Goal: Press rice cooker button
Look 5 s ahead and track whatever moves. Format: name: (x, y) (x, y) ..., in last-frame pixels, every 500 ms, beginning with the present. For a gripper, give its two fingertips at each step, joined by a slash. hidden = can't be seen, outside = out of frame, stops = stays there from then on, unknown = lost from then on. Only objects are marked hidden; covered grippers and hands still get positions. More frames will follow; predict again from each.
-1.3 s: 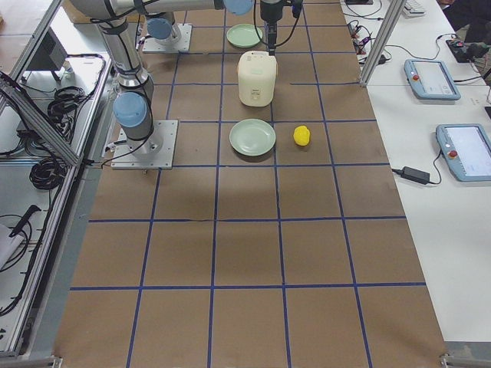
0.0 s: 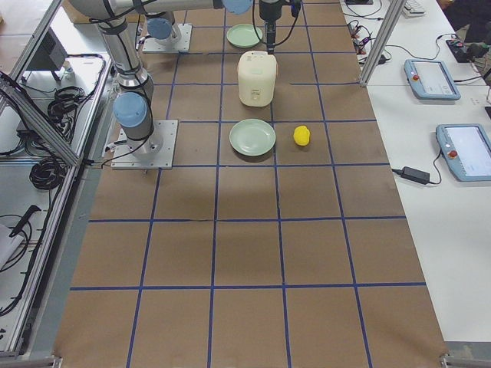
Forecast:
black robot gripper: (269, 54)/(272, 54) (263, 50)/(265, 50) (259, 51)/(261, 51) (257, 57)/(259, 57) (255, 62)/(257, 62) (254, 66)/(256, 66) (255, 68)/(257, 68) (254, 70)/(257, 70) stops

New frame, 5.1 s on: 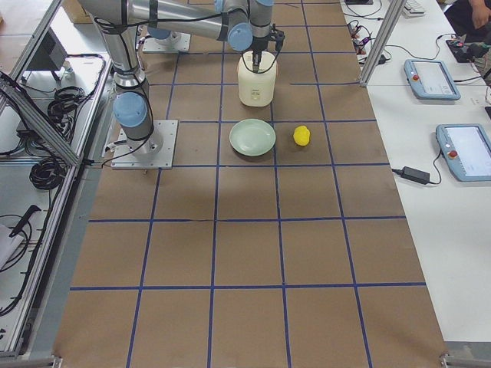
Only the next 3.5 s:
cream rice cooker lid: (257, 63) (257, 53) (258, 43) (258, 35) stops
black robot gripper: (255, 73)/(257, 73) (260, 67)/(263, 67) (266, 62)/(268, 62) stops

